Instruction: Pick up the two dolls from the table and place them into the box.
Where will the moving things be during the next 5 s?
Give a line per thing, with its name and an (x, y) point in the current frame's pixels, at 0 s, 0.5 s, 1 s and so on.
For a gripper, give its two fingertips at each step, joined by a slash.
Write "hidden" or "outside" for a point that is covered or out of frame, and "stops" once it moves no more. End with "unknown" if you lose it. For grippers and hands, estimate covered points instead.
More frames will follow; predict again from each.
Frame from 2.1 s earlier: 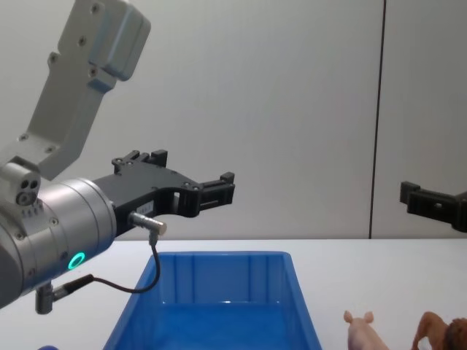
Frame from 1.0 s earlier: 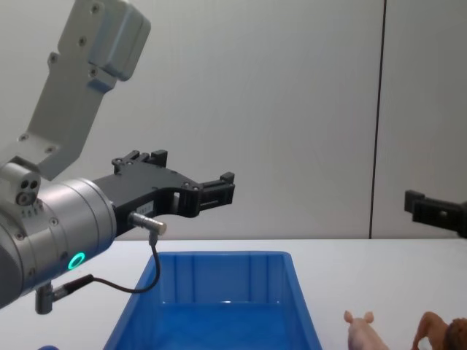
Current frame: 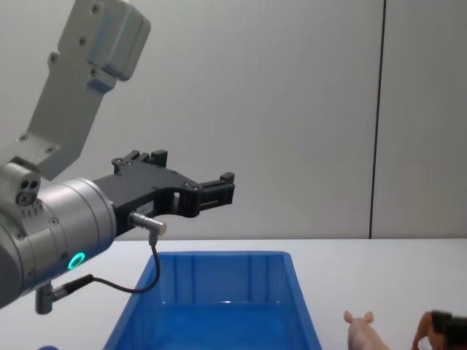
brown toy lion: (445, 340) (445, 340) (434, 301) (423, 262) (357, 180) (255, 277) (194, 336) (193, 338) stops
right gripper: (438, 322)/(466, 297) (429, 349)/(466, 332) (420, 310)/(460, 296) (411, 271)/(454, 260) (346, 190)/(387, 176) (278, 212)/(322, 197) (253, 235)/(299, 216) (293, 257)/(341, 234) (332, 279)/(383, 252) (348, 302)/(395, 282) (358, 326)/(400, 315)

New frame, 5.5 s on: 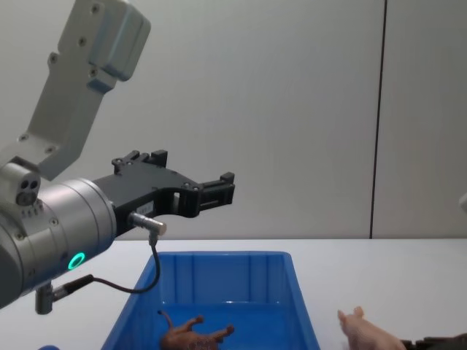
pink toy pig: (371, 339) (349, 286) (327, 232) (278, 250) (212, 316) stops
left gripper: (161, 157)/(228, 181) (161, 157)/(228, 181) (161, 157)/(228, 181) (161, 157)/(228, 181) (161, 157)/(228, 181) (156, 160)/(224, 184) (130, 172)/(200, 197) (92, 201)/(163, 229) (35, 258)/(107, 286) (0, 297)/(55, 324) (0, 310)/(10, 334)
right gripper: (369, 349)/(405, 348) (348, 299)/(382, 293) (327, 249)/(360, 238) (289, 239)/(329, 225) (242, 257)/(293, 238) (278, 259)/(327, 239) (303, 266)/(351, 245) (318, 270)/(367, 249) (321, 271)/(369, 249) stops

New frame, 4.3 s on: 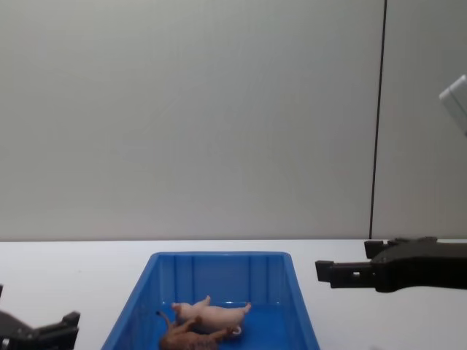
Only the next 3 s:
blue toy figure: hidden (47, 349) (47, 349) (44, 347) (61, 293) (137, 246) (173, 295)
left gripper: (0, 292)/(73, 320) (0, 305)/(28, 330) outside (23, 343)/(66, 349) (43, 290)/(84, 301) (118, 210)/(164, 230) (183, 161)/(241, 189)

